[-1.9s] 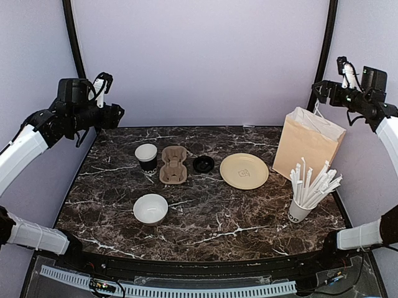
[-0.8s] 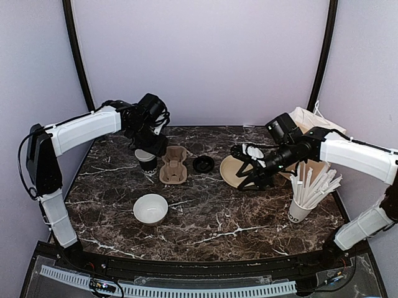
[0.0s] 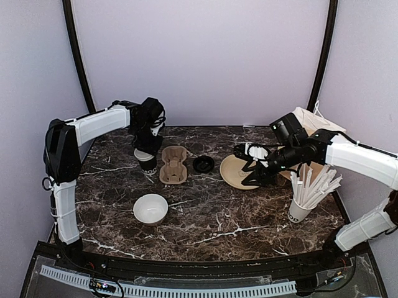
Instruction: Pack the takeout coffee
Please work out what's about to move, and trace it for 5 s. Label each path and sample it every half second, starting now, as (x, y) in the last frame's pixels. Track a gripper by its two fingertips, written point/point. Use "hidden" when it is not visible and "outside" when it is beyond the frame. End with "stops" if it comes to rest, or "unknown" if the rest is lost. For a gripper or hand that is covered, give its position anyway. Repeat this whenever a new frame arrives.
black paper coffee cup: (147, 160) (172, 147) (197, 163) (212, 195) (212, 202) stops
black plastic lid: (203, 164) (203, 164) (203, 164) hidden hidden hidden (203, 164) (203, 164) (203, 165) (203, 165) (205, 142)
robot's left gripper: (151, 153)/(156, 155) (156, 142)/(157, 143) (205, 163)/(205, 164) (221, 196)/(221, 197) (219, 206)/(219, 208) (214, 205)/(216, 216) (199, 130)/(209, 142) (204, 157)/(212, 165) (205, 165)/(213, 174) (205, 169)/(209, 173) (208, 160)/(210, 161)
robot's right gripper: (243, 183)/(244, 171) (245, 177)/(246, 166) (262, 112)/(271, 99) (265, 117)/(275, 106) (263, 121)/(273, 110) (264, 123)/(273, 112) (278, 125)/(289, 116) (283, 133)/(294, 124) (279, 137)/(290, 128) (277, 140)/(288, 131) (275, 134)/(285, 124)

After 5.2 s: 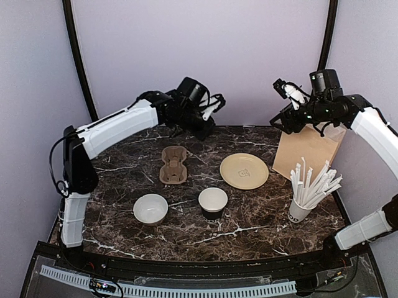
black plastic lid: (205, 129) (199, 122) (200, 122) (203, 120) (205, 121) (205, 122) (207, 125) (212, 144) (215, 166) (218, 191) (218, 193)
robot's left gripper: (211, 132)/(213, 134) (202, 122)/(203, 123) (204, 127)/(205, 129) (205, 125)/(206, 127) (208, 128)/(209, 129) (210, 127)/(211, 129) (206, 129)/(211, 138) (155, 130)/(169, 138) (134, 140)/(148, 147) stops
robot's right gripper: (272, 123)/(282, 114) (247, 113)/(253, 110) (222, 121)/(223, 123) (213, 119)/(212, 125) (209, 118)/(207, 124) (209, 119)/(206, 124) (207, 123)/(208, 124) (214, 143)/(220, 133) (217, 178)/(218, 161) (219, 198)/(218, 182) (219, 200)/(217, 183)

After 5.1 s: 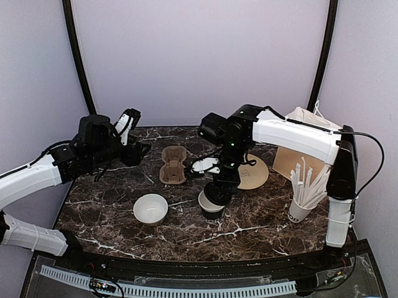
robot's left gripper: (136, 139)/(150, 147) (137, 140)/(151, 148) (138, 141)/(151, 148) (141, 144)/(154, 151) (172, 172)/(181, 172) (183, 189)/(193, 187) (188, 197)/(198, 194) (192, 198)/(200, 195) (194, 201)/(200, 199) (193, 200)/(200, 199) (198, 199)/(202, 198)
robot's right gripper: (218, 201)/(217, 183) (216, 202)/(214, 184) (214, 204)/(212, 184) (214, 201)/(212, 179) (226, 165)/(234, 156) (229, 186)/(235, 180) (229, 191)/(235, 185) (228, 192)/(233, 187) (227, 195)/(232, 190) (227, 199)/(232, 195) (228, 202)/(233, 198)

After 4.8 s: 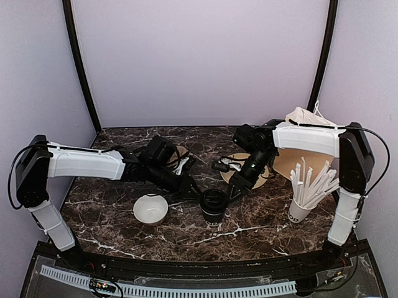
robot's left gripper: (197, 199)/(202, 198) (198, 199)/(202, 199) (197, 197)/(202, 196) (191, 194)/(201, 194) (188, 190)/(197, 190) (193, 198)/(201, 197) (198, 200)/(205, 198) (201, 201)/(206, 200) (198, 200)/(205, 199) (195, 189)/(204, 188) (201, 181)/(212, 182)
robot's right gripper: (228, 202)/(233, 198) (228, 202)/(232, 200) (228, 202)/(231, 200) (225, 188)/(229, 186) (227, 182)/(230, 179) (231, 191)/(234, 189) (230, 195)/(232, 193) (229, 196)/(232, 196) (228, 187)/(232, 185) (229, 181)/(234, 177) (239, 207)/(242, 198)

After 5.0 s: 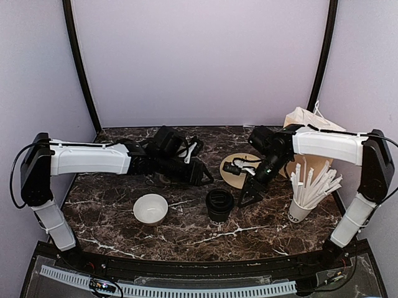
robot's left gripper: (201, 181)/(212, 181) (199, 191)/(209, 191) (192, 187)/(203, 187) (187, 198)/(195, 195) (193, 204)/(201, 200) (195, 206)/(202, 202) (197, 207)/(203, 203) (197, 208)/(202, 205) (197, 204)/(206, 203) (194, 182)/(204, 187) (208, 159)/(217, 177)
robot's right gripper: (239, 206)/(242, 197) (233, 192)/(237, 186) (233, 188)/(238, 183) (232, 188)/(235, 186) (230, 191)/(234, 190) (229, 194)/(232, 193) (229, 196)/(232, 195) (228, 196)/(231, 196) (227, 190)/(231, 188) (232, 179)/(236, 175) (262, 154)/(265, 143)

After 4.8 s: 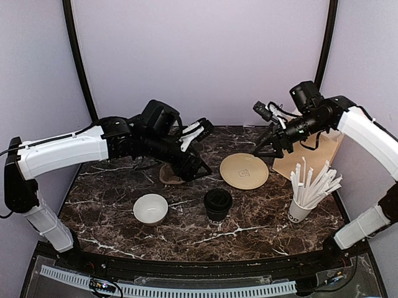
black paper coffee cup: (218, 207) (218, 209) (219, 208) (220, 208) (220, 208) (215, 199) (167, 184) (107, 169) (106, 172) stops
black plastic lid: (218, 200) (218, 202) (220, 202) (220, 201) (220, 201) (215, 192) (167, 176) (105, 161) (103, 164) stops
robot's left gripper: (199, 159)/(210, 174) (212, 180)/(219, 200) (212, 186)/(219, 206) (217, 184)/(225, 209) (217, 190)/(224, 211) (216, 185)/(223, 204) (136, 141)/(152, 150) (97, 159)/(114, 161) (94, 163)/(116, 165) (100, 135)/(119, 135) (144, 144)/(157, 145)
robot's right gripper: (254, 154)/(256, 145) (266, 153)/(270, 142) (265, 152)/(269, 141) (265, 153)/(269, 141) (265, 153)/(268, 142) (264, 154)/(268, 143) (263, 152)/(267, 142) (262, 151)/(266, 141) (261, 147)/(265, 138) (284, 101)/(293, 95) (316, 108)/(328, 106)

